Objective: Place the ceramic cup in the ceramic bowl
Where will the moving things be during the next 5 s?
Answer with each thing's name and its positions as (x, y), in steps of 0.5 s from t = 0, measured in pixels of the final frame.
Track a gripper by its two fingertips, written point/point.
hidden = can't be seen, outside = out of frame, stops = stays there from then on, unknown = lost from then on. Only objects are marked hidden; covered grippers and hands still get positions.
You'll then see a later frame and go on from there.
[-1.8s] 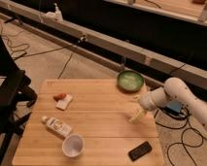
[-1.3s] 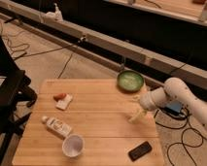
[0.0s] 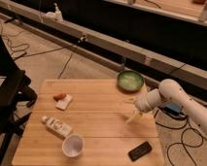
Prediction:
robot's right gripper: (127, 123)/(125, 102) (116, 128)/(113, 108) (107, 133)/(100, 112) (98, 137)/(89, 116) (98, 137)/(89, 116) (96, 134)/(87, 112) (88, 139)/(76, 116) (79, 145)/(66, 123) (74, 149)/(61, 128) (72, 152)/(59, 132) (70, 150)/(61, 137)

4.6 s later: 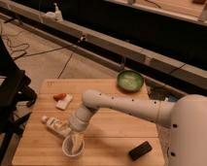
white cup: (73, 146) (73, 144) (73, 145) (78, 135) (88, 119) (104, 98) (113, 90) (113, 90) (121, 79) (130, 74) (135, 74)
robot's right gripper: (72, 152)/(59, 132) (69, 149)/(62, 138) (66, 143)/(65, 142) (71, 134)/(70, 133) (85, 115)/(85, 114) (103, 94)/(102, 93) (114, 85)/(114, 84) (114, 85)/(114, 84) (122, 74)/(123, 73) (133, 70)/(133, 68) (139, 71)/(139, 70)

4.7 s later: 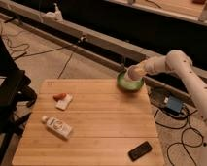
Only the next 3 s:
white cup: (133, 74) (136, 75) (135, 76) (134, 78) (133, 79) stops
robot's right gripper: (136, 70)/(136, 69) (139, 71)/(139, 70) (139, 73)/(139, 72) (137, 76)/(137, 75) (136, 77)/(137, 76) (133, 80)/(139, 74) (133, 80)/(139, 74)

